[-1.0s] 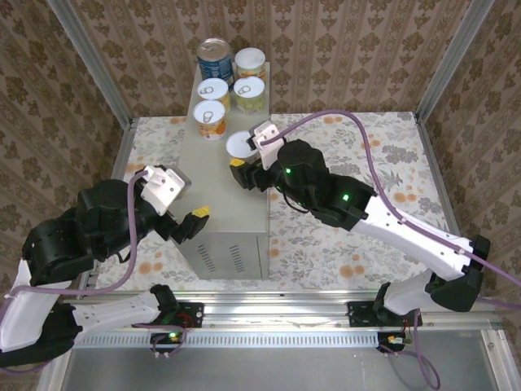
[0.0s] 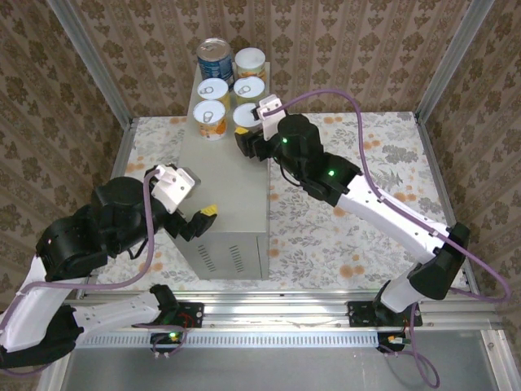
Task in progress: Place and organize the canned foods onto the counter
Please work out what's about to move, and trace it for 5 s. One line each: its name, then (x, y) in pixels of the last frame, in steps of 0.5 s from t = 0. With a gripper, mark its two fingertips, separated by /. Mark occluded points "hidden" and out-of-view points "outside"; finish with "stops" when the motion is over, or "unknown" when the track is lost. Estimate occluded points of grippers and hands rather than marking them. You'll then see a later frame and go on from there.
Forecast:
robot's left gripper: (184, 175)/(214, 205) (184, 175)/(214, 206) (184, 176)/(214, 206) (184, 175)/(214, 206) (183, 176)/(213, 206) (184, 176)/(214, 206) (188, 173)/(218, 202) (178, 163)/(213, 188) (117, 149)/(161, 153) (117, 165)/(153, 159) (131, 200)/(162, 192)
robot's right gripper: (242, 128)/(266, 116) (239, 139)/(269, 123) (242, 138)/(267, 124) (241, 136)/(266, 123) (239, 135)/(264, 121) (239, 139)/(271, 121) (286, 145)/(322, 130) (311, 158)/(348, 145) (323, 172)/(360, 161) (344, 188)/(378, 186) (354, 190)/(386, 192)

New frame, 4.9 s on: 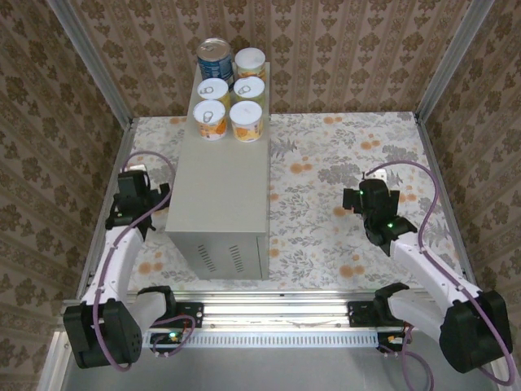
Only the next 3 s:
robot's left gripper: (130, 196)/(161, 190) (141, 203)/(169, 196) (144, 192)/(172, 186) (151, 189)/(179, 185) stops
robot's right gripper: (353, 190)/(385, 191) (353, 187)/(383, 190) (347, 179)/(376, 180) (353, 179)/(382, 181) stops

